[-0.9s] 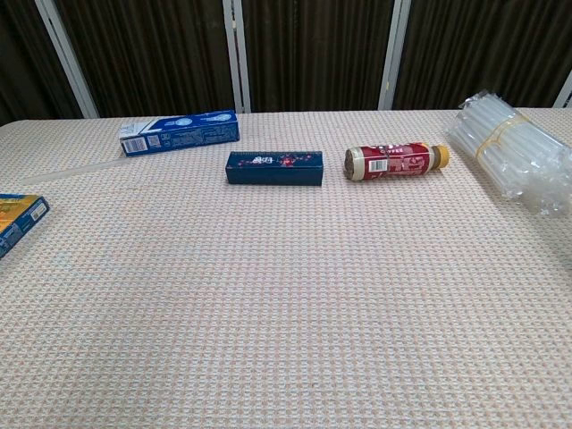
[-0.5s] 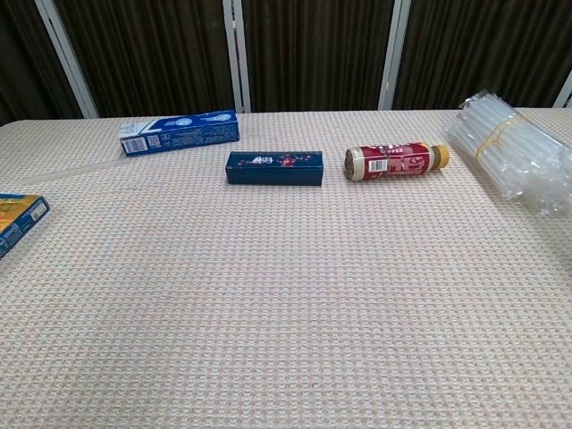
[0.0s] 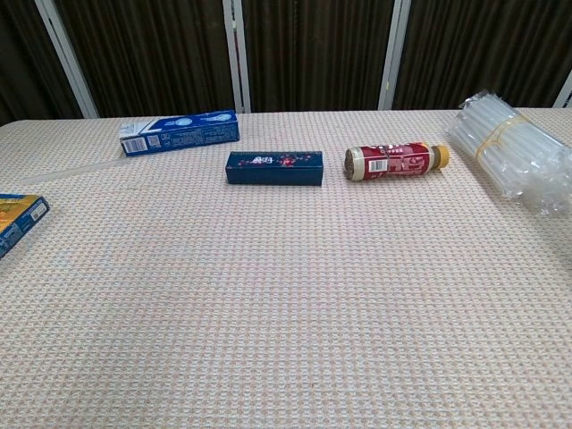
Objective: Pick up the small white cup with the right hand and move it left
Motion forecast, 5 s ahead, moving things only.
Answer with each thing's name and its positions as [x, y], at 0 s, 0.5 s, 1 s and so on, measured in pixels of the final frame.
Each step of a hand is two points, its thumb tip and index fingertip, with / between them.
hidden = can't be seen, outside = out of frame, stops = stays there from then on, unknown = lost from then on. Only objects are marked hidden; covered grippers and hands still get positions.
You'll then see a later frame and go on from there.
small white paper cup: hidden hidden hidden hidden hidden [556, 247] [507, 243] [507, 243] [532, 239] stops
right robot hand: outside outside outside outside outside [570, 248]/[555, 216] [517, 244]/[503, 214] [517, 243]/[505, 214] [554, 246]/[526, 197] [546, 251]/[514, 200] [535, 258]/[511, 216]

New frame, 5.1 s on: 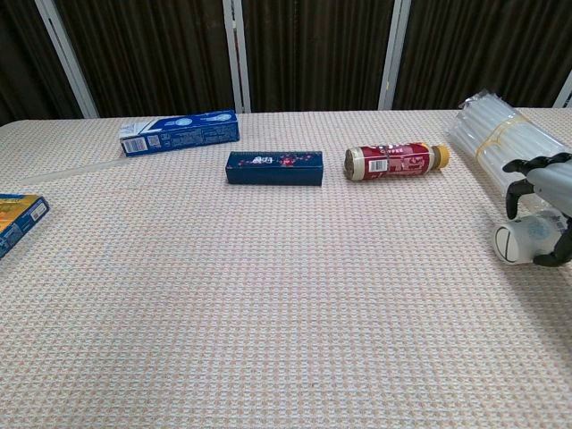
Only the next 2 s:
small white paper cup: [535, 238] [498, 226] [460, 218] [447, 229] [462, 237]
right robot hand: [534, 260]/[511, 219] [493, 247]/[482, 207] [449, 231]/[449, 192] [433, 235]/[444, 197] [453, 240]/[467, 200]

